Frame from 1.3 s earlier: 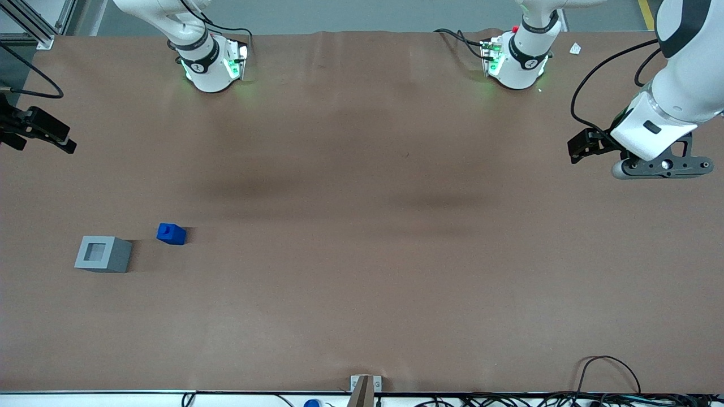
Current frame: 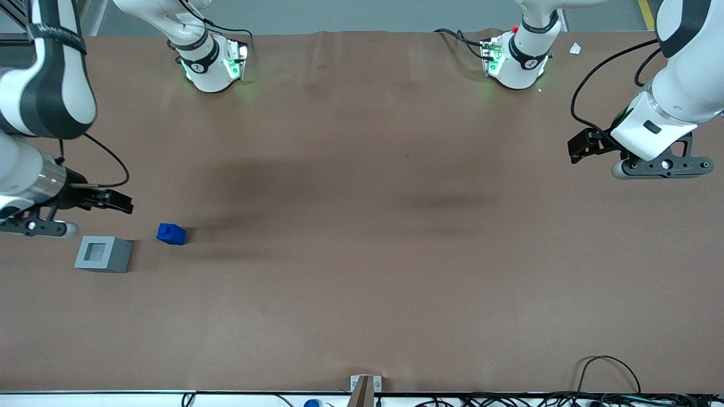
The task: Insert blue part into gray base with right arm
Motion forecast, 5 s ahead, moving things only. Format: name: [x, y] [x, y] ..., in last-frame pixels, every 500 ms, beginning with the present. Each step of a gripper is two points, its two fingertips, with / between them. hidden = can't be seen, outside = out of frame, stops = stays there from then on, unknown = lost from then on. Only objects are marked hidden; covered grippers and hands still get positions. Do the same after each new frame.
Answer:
blue block part: [171, 234] [171, 234] [171, 234] [171, 234] [169, 237] [155, 238] [113, 238] [77, 241] [83, 246] [88, 248] [89, 248]
gripper: [93, 207]/[131, 210] [125, 216]/[158, 219] [140, 224]/[171, 227] [148, 229]/[173, 232] [158, 234]/[176, 236] [152, 239]/[168, 241] [90, 239]/[109, 241] [61, 241]/[79, 243] [67, 247]/[85, 249] [72, 249]/[89, 250] [74, 249]/[92, 250]

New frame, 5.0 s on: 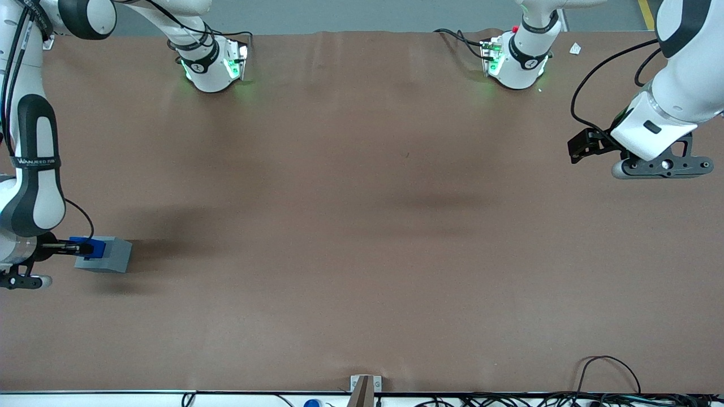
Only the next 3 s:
gripper: [74, 249]/[92, 250] [75, 253]/[93, 254] [75, 254]/[94, 255] [64, 256]/[97, 257] [42, 238]/[83, 235] [59, 181]/[104, 183] [50, 136]/[97, 137]

